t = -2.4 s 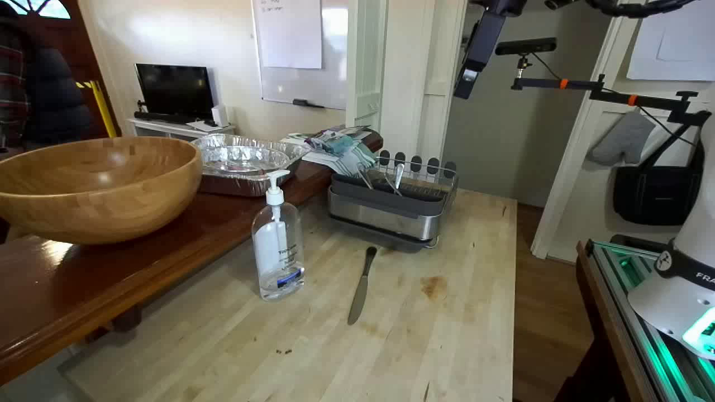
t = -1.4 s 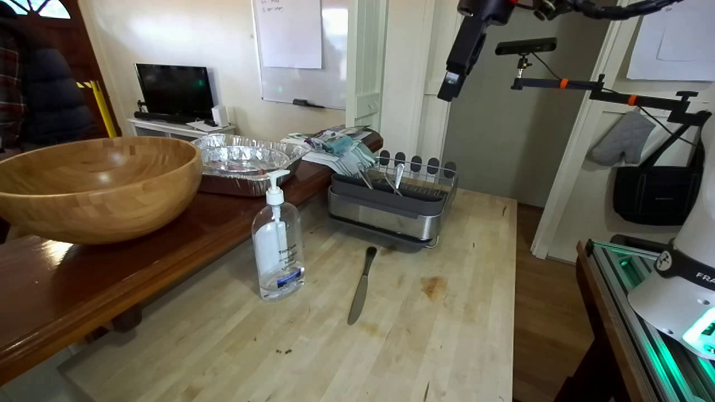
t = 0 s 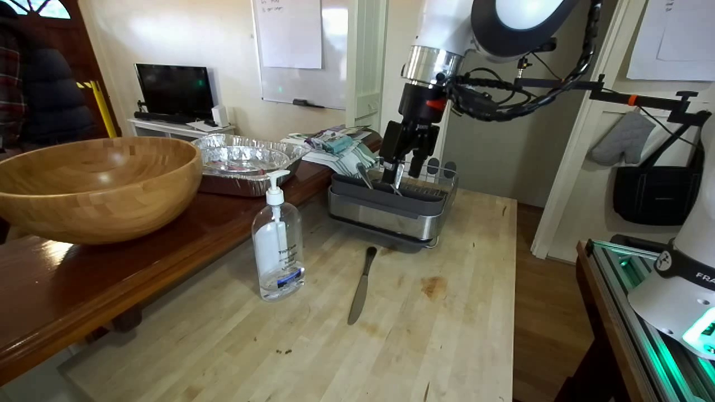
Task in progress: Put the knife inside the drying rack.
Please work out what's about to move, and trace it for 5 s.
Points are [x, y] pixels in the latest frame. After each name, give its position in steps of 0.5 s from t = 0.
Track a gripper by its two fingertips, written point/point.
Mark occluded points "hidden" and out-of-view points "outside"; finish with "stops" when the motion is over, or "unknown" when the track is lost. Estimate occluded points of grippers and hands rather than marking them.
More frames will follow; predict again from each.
gripper: [412, 176]/[389, 183] [404, 195]/[374, 197] [392, 225]/[359, 225] [387, 243]/[352, 244] [383, 253]/[349, 255] [382, 260]/[347, 263] [380, 268]/[346, 272] [378, 274]/[345, 278] [366, 278]/[352, 280] [361, 280]/[354, 281] [352, 281]/[344, 282]

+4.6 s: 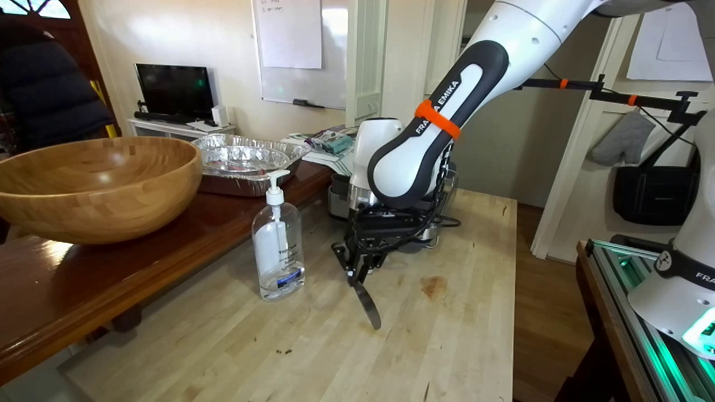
metal table knife: [357, 287] [348, 279] [344, 259] [346, 224] [347, 194] [346, 171] [346, 157] [347, 148] [348, 140] [354, 140] [360, 137]
gripper: [361, 282]/[353, 283] [349, 277]/[341, 279] [343, 254]/[335, 255] [345, 219]/[338, 220] [350, 189]/[343, 189] [347, 166]/[340, 165] [348, 149]/[341, 149] [348, 139]/[342, 138] [350, 136]/[343, 135] [357, 137]/[351, 136] [364, 134]/[357, 133]

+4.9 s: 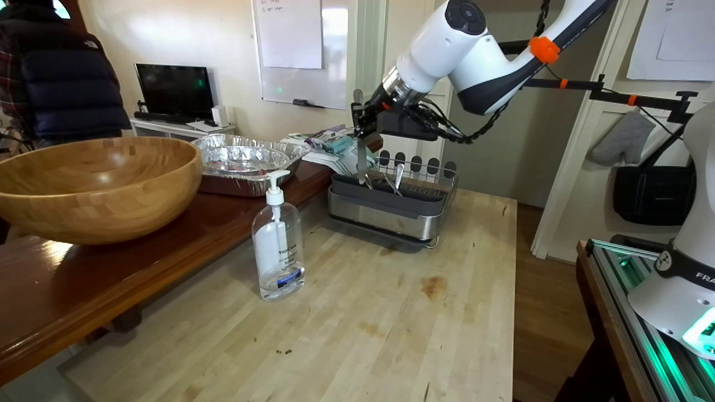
metal table knife: [360, 137] [363, 135] [364, 133] [359, 135] [355, 136] [351, 138] [349, 142] [346, 147] [339, 159] [332, 170] [334, 172]
gripper: [363, 134]/[356, 133] [367, 132]/[360, 132] [367, 129]/[360, 129] [363, 126]/[356, 126] [356, 130]/[350, 130] [354, 135]/[348, 135] [350, 139]/[344, 140] [349, 146]/[342, 148] [346, 155]/[340, 156] [342, 159]/[336, 161] [339, 158]/[333, 160]

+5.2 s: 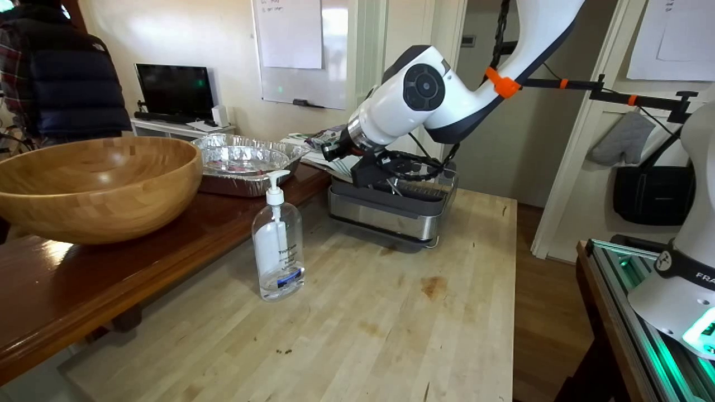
gripper: [339, 155]/[328, 157] [345, 140]/[316, 145] [349, 142]/[318, 145] [355, 149]/[327, 146] [363, 158]/[337, 156] [361, 163]/[334, 161] [362, 162]/[336, 162] [367, 139]/[341, 140] [368, 133]/[344, 135] [359, 141]/[337, 144] [350, 152]/[329, 155]

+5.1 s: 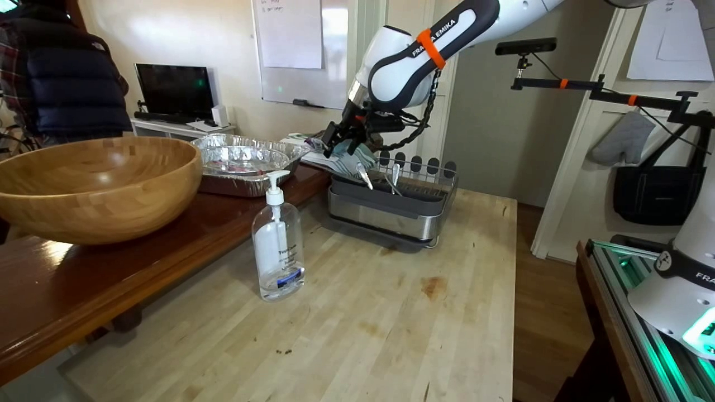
gripper: [349, 153]/[328, 157] [337, 162]/[322, 164] [333, 164]/[319, 166] [331, 165]/[314, 167] [324, 164]/[318, 165] [329, 163]/[312, 166] [331, 162]/[312, 165] [338, 162]/[317, 165] [330, 163]/[309, 167] stops

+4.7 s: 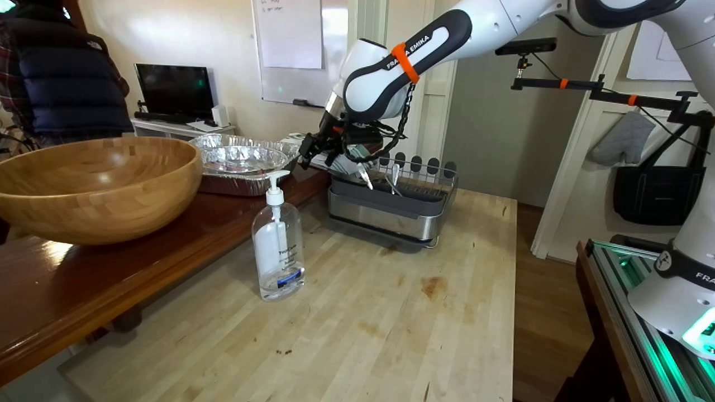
gripper: [327, 165]/[306, 168] [325, 166]/[303, 170] [325, 166]/[303, 169] [324, 167]/[309, 170] [319, 168]/[315, 168] [319, 168]/[315, 168] [318, 167]/[314, 168] [319, 161]/[315, 162] [323, 155]/[319, 156] [325, 149]/[321, 150] [326, 148]/[322, 150]

